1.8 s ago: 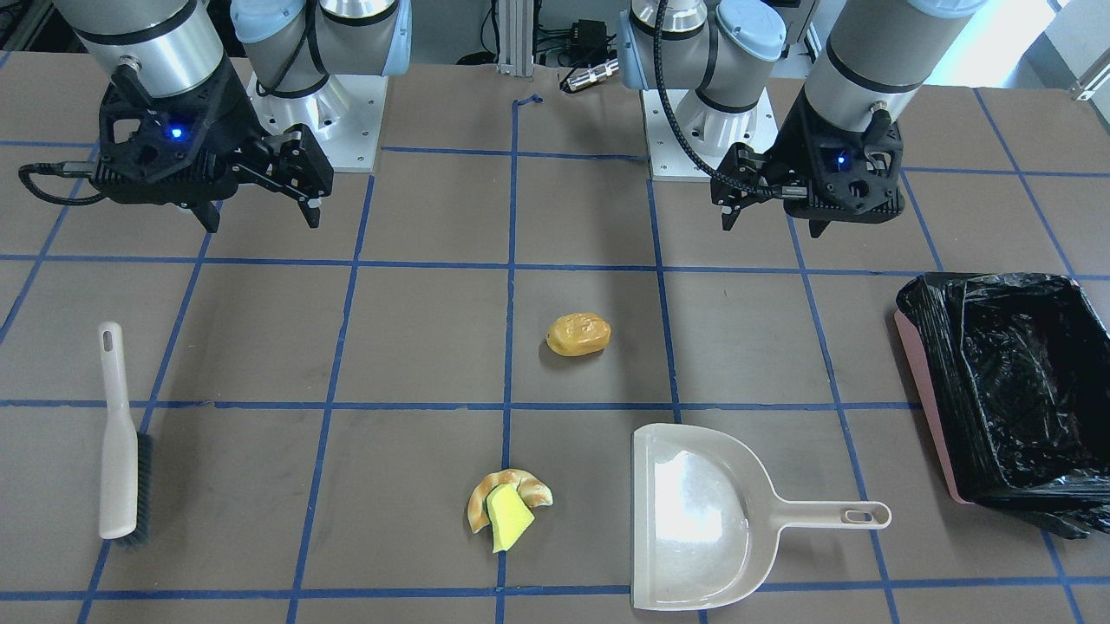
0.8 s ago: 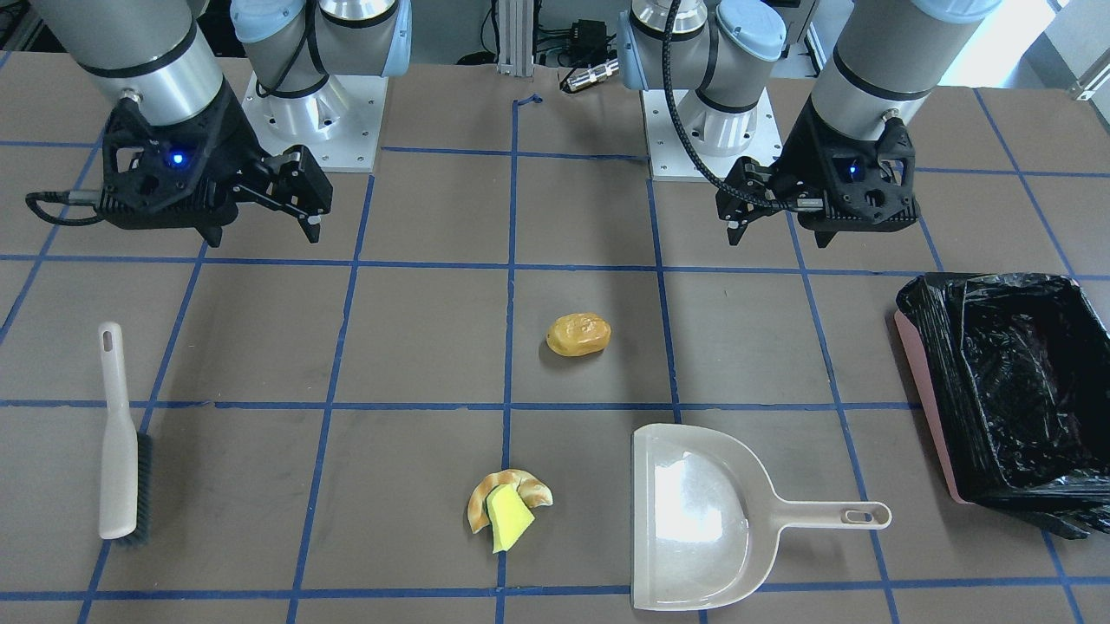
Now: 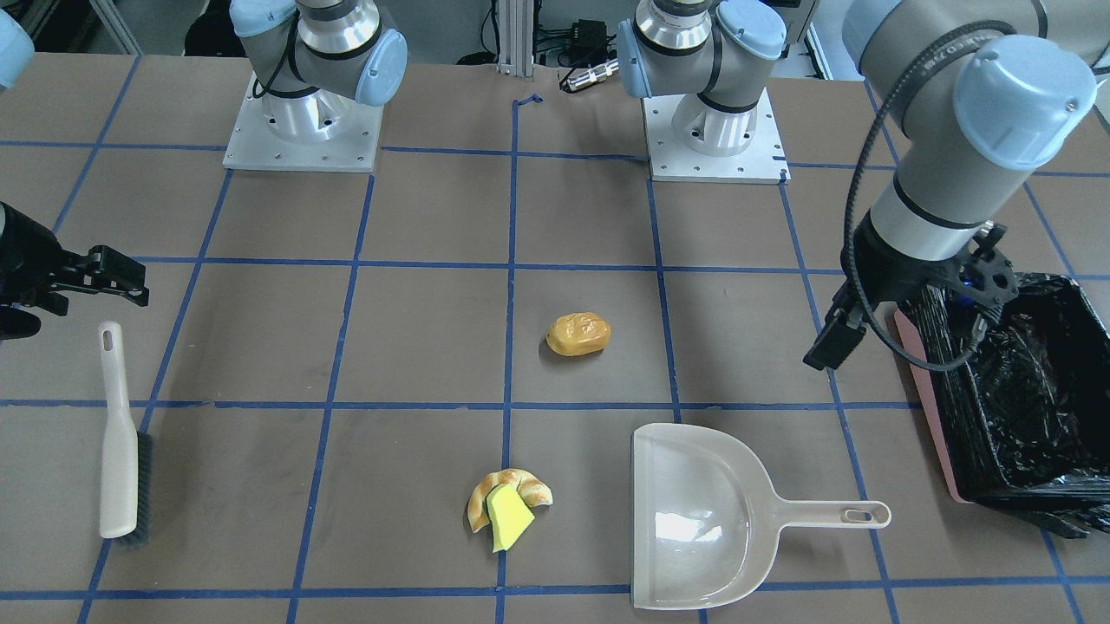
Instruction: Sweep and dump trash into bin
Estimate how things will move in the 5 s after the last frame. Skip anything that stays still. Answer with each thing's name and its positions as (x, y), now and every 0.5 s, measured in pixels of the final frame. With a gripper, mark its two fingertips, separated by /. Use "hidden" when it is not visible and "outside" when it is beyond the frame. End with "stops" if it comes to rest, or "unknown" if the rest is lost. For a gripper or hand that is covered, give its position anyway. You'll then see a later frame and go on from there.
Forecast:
white hand brush: (121, 444) (121, 444) (121, 444) (121, 444) (140, 444) (159, 444) (197, 444) (312, 460) (424, 478) (538, 491) (548, 467)
beige dustpan: (718, 517) (718, 517) (718, 517) (718, 517) (720, 518) (723, 520) (718, 522) (685, 527) (661, 532) (661, 532) (671, 510)
curved croissant: (508, 496) (508, 496) (508, 496) (508, 496) (508, 496) (508, 496) (508, 496) (508, 496) (525, 495) (598, 492) (643, 469)
yellow-green sponge piece: (508, 517) (508, 517) (508, 517) (508, 517) (508, 517) (508, 517) (508, 517) (508, 517) (528, 517) (615, 517) (666, 496)
robot's left gripper: (838, 308)/(810, 364) (845, 406)/(845, 472) (848, 469)/(856, 538) (843, 502)/(852, 570) (836, 503)/(847, 568) (839, 525)/(844, 550) (843, 518)/(847, 543) (788, 520)/(793, 546) (778, 519)/(783, 545) stops
robot's right gripper: (142, 300)/(66, 308) (154, 325)/(81, 345) (150, 339)/(88, 359) (132, 348)/(94, 360) (119, 351)/(97, 358) (119, 334)/(97, 337) (216, 338)/(195, 339) (326, 349)/(306, 348) (436, 371)/(417, 371) (535, 378)/(517, 381) (578, 372)/(559, 375)

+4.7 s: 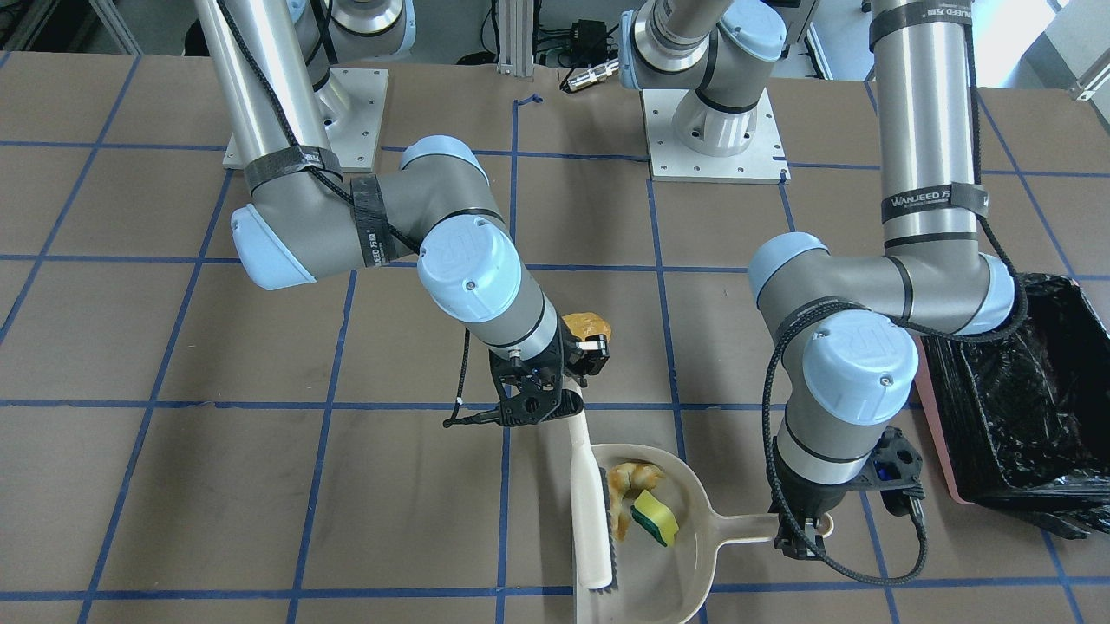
white hand brush: (588, 497) (516, 443) (444, 388) (438, 358) (449, 334) (461, 310) (511, 334) (561, 357) (578, 364) (562, 353) (550, 327)
beige dustpan: (661, 532) (679, 492) (697, 453) (697, 415) (693, 377) (689, 340) (686, 344) stops
curved croissant: (631, 491) (652, 452) (672, 413) (674, 378) (671, 345) (668, 312) (664, 316) stops
yellow-green sponge piece: (654, 517) (677, 479) (699, 442) (701, 406) (696, 370) (692, 335) (689, 339) stops
robot's left gripper: (777, 519)/(782, 545) (780, 515)/(784, 541) (822, 474)/(823, 499) (841, 390)/(840, 412) (813, 343)/(812, 361) (800, 341)/(800, 358) (794, 345)/(796, 363) stops
robot's right gripper: (577, 379)/(558, 383) (541, 345)/(521, 347) (474, 278)/(454, 275) (469, 233)/(451, 226) (500, 217)/(483, 210) (517, 213)/(501, 205) (540, 234)/(523, 227) (601, 272)/(583, 271) (637, 278)/(619, 280) (609, 275)/(590, 277) (549, 207)/(531, 203)

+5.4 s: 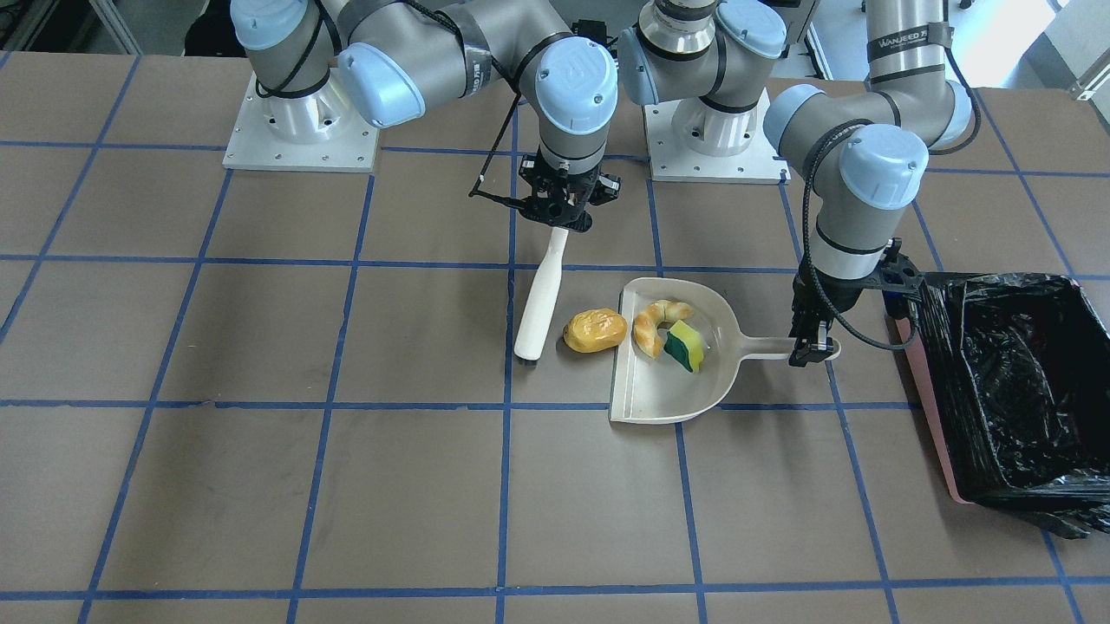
white hand brush: (543, 295) (626, 321) (585, 326) (493, 345) (366, 380) (238, 415) (153, 447) (111, 465) (121, 457) (131, 449) (135, 445)
beige dustpan: (683, 350) (683, 350) (684, 349) (719, 344) (788, 335) (857, 327) (980, 324) (1078, 324) (1085, 323) (1093, 323) (1098, 331)
golden oval bread roll: (595, 331) (664, 364) (671, 379) (703, 382) (766, 375) (829, 369) (955, 364) (1053, 361) (1042, 364) (1031, 366) (1016, 365)
curved croissant: (659, 322) (675, 319) (674, 320) (704, 316) (768, 306) (831, 296) (954, 293) (1055, 296) (1064, 305) (1072, 315) hidden
yellow-green sponge piece: (685, 345) (707, 353) (710, 353) (744, 350) (809, 345) (875, 341) (1000, 340) (1099, 344) (1099, 356) (1098, 367) hidden
robot's left gripper: (792, 347)/(794, 365) (792, 348)/(794, 366) (797, 351)/(799, 369) (809, 340)/(808, 360) (912, 346)/(913, 369) (1058, 341)/(1063, 364) outside outside outside outside outside
robot's right gripper: (576, 203)/(559, 198) (650, 229)/(632, 229) (639, 232)/(622, 232) (515, 255)/(496, 250) (355, 308)/(333, 303) (222, 310)/(200, 307) (142, 328)/(120, 327) (145, 360)/(123, 360) (150, 363)/(129, 364) (147, 354)/(81, 353) (88, 288)/outside

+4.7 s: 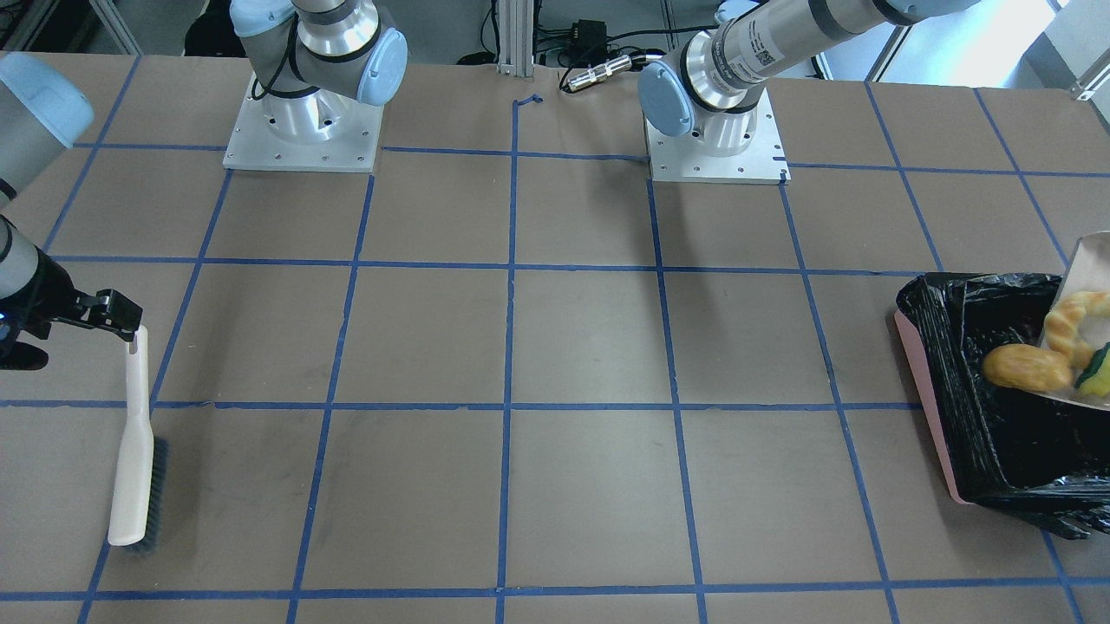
beige dustpan: (1096, 322) (1099, 337) (1102, 352) (1105, 364) hidden hidden hidden hidden hidden hidden hidden
golden oval bread roll: (1027, 367) (1007, 362) (988, 358) (973, 354) stops
robot's right gripper: (128, 335)/(49, 332) (61, 258)/outside (161, 221)/(71, 207) (308, 193)/(217, 186) (314, 173)/(220, 166) (307, 179)/(211, 171) (294, 185)/(195, 175) (287, 174)/(186, 163) (286, 176)/(184, 165) stops

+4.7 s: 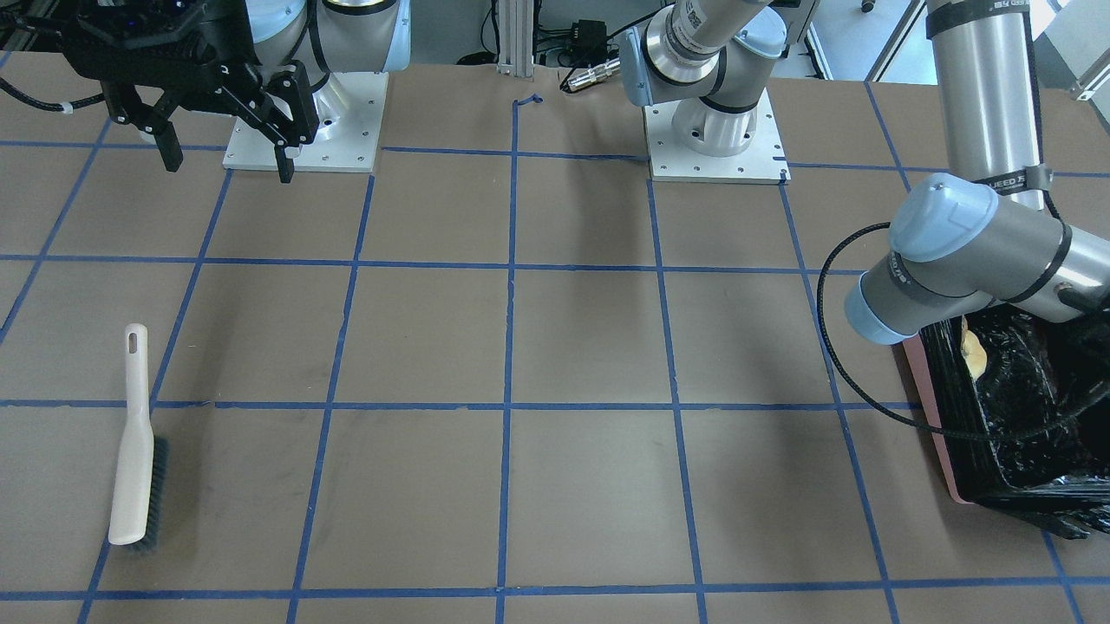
beige dustpan: hidden hidden hidden hidden hidden hidden (949, 403) (857, 442) (764, 481) (736, 495) (739, 497)
robot's left gripper: outside outside outside outside outside outside (1108, 426)/(1096, 454) (928, 452)/(929, 479) (880, 478)/(884, 506) (864, 494)/(869, 521) (867, 493)/(871, 519)
robot's right gripper: (284, 179)/(181, 168) (282, 182)/(179, 170) (280, 183)/(177, 172) (278, 186)/(175, 175) (278, 186)/(175, 175) (278, 187)/(175, 175) (312, 185)/(213, 183) (325, 187)/(228, 187) (326, 189)/(230, 189) (331, 215)/(237, 216) (327, 224)/(231, 225)

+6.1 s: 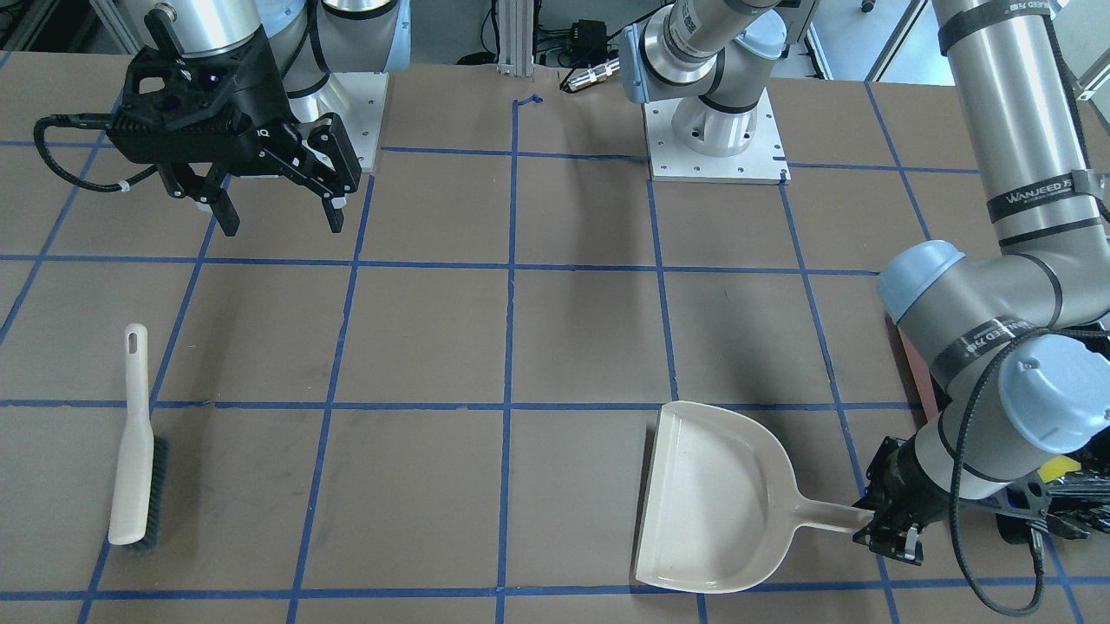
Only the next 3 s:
robot's left gripper: (858, 514)/(859, 540) (853, 513)/(857, 539) (852, 503)/(857, 542) (877, 475)/(879, 538) (955, 436)/(904, 484) (964, 374)/(882, 397) (883, 334)/(801, 345)
robot's right gripper: (335, 228)/(240, 231) (335, 226)/(239, 228) (338, 226)/(243, 229) (343, 217)/(250, 220) (345, 212)/(253, 216) (337, 207)/(243, 212) (333, 204)/(238, 208)

